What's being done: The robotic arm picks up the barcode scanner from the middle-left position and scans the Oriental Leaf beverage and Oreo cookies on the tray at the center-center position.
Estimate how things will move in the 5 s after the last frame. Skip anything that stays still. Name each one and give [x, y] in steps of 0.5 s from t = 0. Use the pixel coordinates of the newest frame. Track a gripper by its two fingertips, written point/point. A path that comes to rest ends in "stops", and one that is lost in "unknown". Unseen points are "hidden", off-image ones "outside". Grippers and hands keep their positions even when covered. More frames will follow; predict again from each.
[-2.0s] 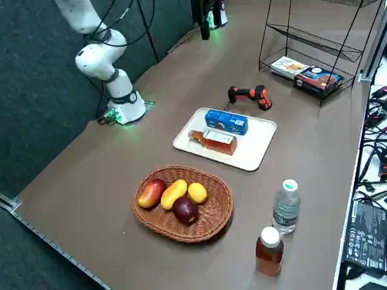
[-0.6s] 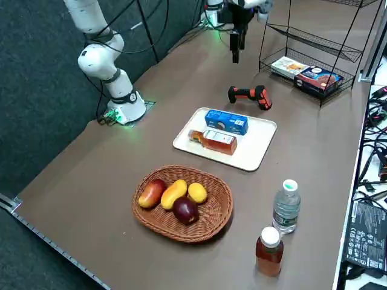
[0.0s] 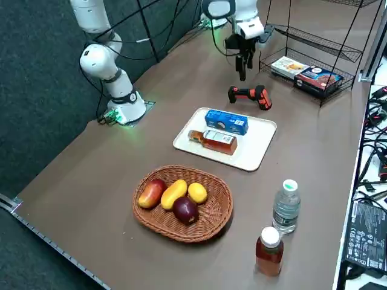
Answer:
orange and black barcode scanner: [251, 96] [251, 96] [251, 96] [251, 96] [251, 93] [250, 89] [250, 84] [242, 86] [234, 94] [226, 103] [225, 105]
gripper: [243, 80]/[250, 69] [242, 91]/[250, 79] [243, 97]/[251, 85] [242, 103]/[249, 91] [243, 101]/[248, 95] [244, 101]/[247, 95] [244, 91]/[248, 85] [235, 89]/[240, 83] [227, 100]/[232, 95] [217, 109]/[222, 103] [216, 108]/[221, 103]

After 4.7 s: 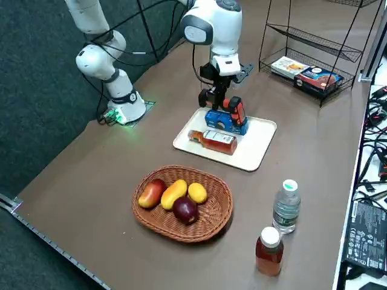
orange and black barcode scanner: [224, 106] [225, 105] [226, 104] [227, 103] [221, 106] [216, 111] [211, 118] [210, 121] [210, 122] [211, 122] [217, 116]
gripper: [216, 109]/[220, 103] [217, 108]/[222, 102] [220, 107]/[224, 102] [220, 106]/[224, 100] [218, 105]/[223, 99] [208, 114]/[213, 108] [203, 122]/[208, 115] [202, 125]/[207, 118] [202, 126]/[207, 119] [203, 126]/[208, 119] [208, 122]/[213, 115]

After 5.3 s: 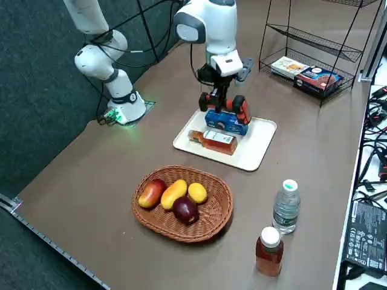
orange and black barcode scanner: [226, 106] [233, 100] [241, 93] [247, 87] [248, 90] [249, 91] stops
gripper: [218, 112]/[221, 105] [228, 99]/[231, 92] [236, 95]/[239, 89] [241, 91]/[244, 86] [242, 93]/[245, 87] [242, 95]/[245, 90] [242, 97]/[246, 91] [243, 96]/[247, 91] [243, 97]/[248, 88] [244, 96]/[251, 84] [251, 85]/[260, 72]

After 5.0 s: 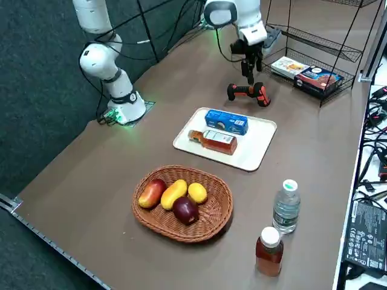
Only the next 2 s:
gripper: [251, 85]/[260, 72] [239, 61]/[248, 47] [226, 39]/[235, 25] [213, 33]/[224, 21] [194, 33]/[207, 21]

